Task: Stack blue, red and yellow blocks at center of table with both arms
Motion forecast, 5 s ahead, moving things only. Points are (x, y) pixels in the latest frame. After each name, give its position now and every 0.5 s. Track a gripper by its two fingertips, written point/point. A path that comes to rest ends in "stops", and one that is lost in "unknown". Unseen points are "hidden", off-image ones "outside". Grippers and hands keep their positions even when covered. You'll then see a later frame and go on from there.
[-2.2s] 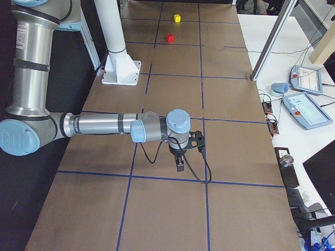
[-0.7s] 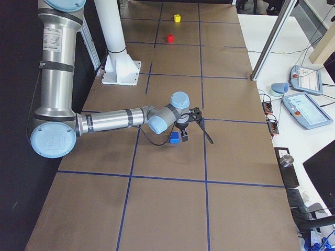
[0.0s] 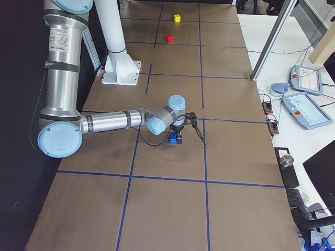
blue block: (174, 138) (174, 138) (176, 130) (180, 104) (183, 83) (183, 79) (182, 74) stops
robot's left gripper: outside/(180, 1) outside/(180, 1) outside/(180, 1) outside/(180, 1) outside/(180, 1) outside/(180, 1) outside/(180, 1) outside/(181, 1) outside/(182, 3) outside/(188, 2) (192, 6)/(186, 10)
robot's right gripper: (176, 131)/(179, 143) (174, 136)/(176, 146) (176, 131)/(177, 139) (182, 103)/(182, 110) (185, 78)/(185, 84) (183, 70)/(183, 75) (183, 72)/(182, 78) (187, 66)/(186, 74) (199, 72)/(199, 81) (208, 95)/(213, 107) (197, 129)/(205, 143)

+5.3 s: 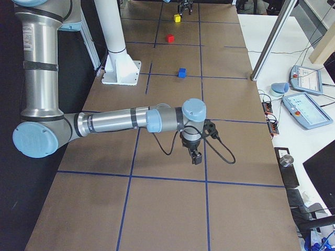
red block: (170, 38) (170, 38) (170, 38) (169, 38) (169, 38) (169, 38) (171, 40) (175, 49) (179, 58) (181, 64) (182, 65)
robot's left gripper: (190, 15)/(182, 18) (185, 25)/(176, 27) (179, 31)/(171, 33) (175, 35)/(166, 37) (172, 38)/(164, 39) (171, 39)/(165, 40) (172, 40)/(168, 42) (176, 45)/(174, 48) (180, 56)/(179, 60) (181, 65)/(180, 70) (181, 67)/(180, 71)
robot's right gripper: (186, 146)/(194, 161) (167, 164)/(172, 182) stops

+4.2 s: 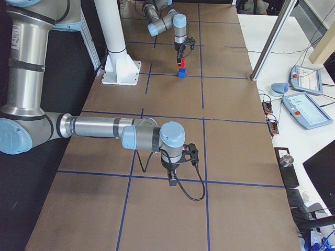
robot's left gripper: (181, 62)/(180, 66) (181, 66)/(180, 71) (182, 66)/(181, 71) (182, 66)/(181, 71) (183, 66)/(181, 70) (183, 66)/(181, 70) (183, 66)/(181, 71) (184, 63)/(182, 69) (189, 43)/(187, 49) (192, 22)/(187, 28) (181, 12)/(179, 17)

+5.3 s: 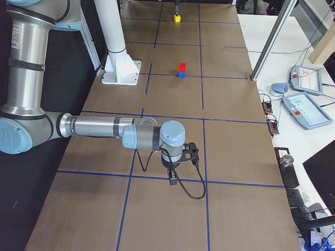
yellow block: (177, 18) (177, 18) (177, 18) (178, 19) (180, 21) (182, 22) (185, 28) (189, 39) (189, 48) (186, 56) (184, 61)
robot's left gripper: (177, 12)/(177, 16) (174, 13)/(175, 18) (175, 15)/(175, 19) (176, 16)/(177, 19) (177, 17)/(178, 19) (182, 18)/(181, 21) (189, 27)/(188, 29) (194, 36)/(193, 39) (188, 48)/(186, 52) (185, 57)/(183, 61) (184, 59)/(182, 64)

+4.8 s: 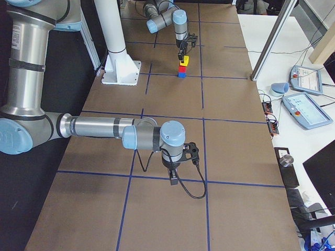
robot's left gripper: (185, 58)/(183, 63) (183, 59)/(181, 64) (182, 60)/(181, 64) (182, 60)/(181, 64) (182, 59)/(181, 64) (183, 55)/(181, 63) (188, 40)/(185, 46) (195, 17)/(192, 23) (191, 0)/(189, 5) outside/(183, 1) outside/(181, 1)

